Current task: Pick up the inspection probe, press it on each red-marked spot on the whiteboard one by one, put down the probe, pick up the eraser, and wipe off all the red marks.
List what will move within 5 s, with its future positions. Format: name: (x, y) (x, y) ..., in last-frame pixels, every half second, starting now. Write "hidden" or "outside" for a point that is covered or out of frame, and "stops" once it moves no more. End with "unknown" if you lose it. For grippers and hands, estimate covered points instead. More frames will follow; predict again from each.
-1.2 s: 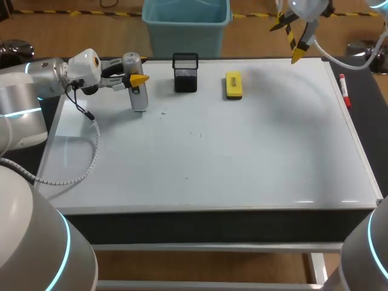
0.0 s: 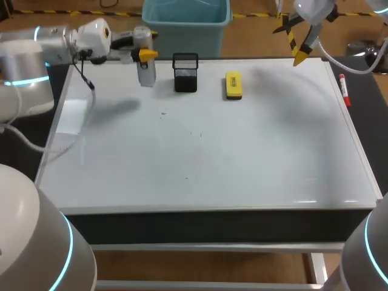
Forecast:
silver cylindrical inspection probe: (145, 56) (156, 28) (166, 27) (175, 27) (181, 30) (184, 35) (185, 42) (185, 51) (185, 57) stops
robot's left gripper: (153, 42) (164, 12) (173, 7) (184, 10) (191, 13) (193, 19) (193, 28) (193, 37) (193, 42) (194, 43) (188, 39)

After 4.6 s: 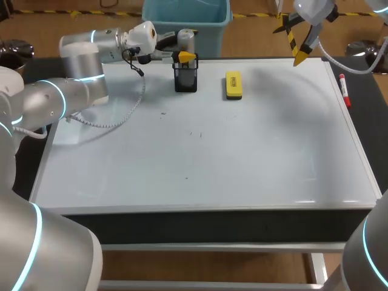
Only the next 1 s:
robot's left gripper: (194, 42) (185, 39) (167, 38)

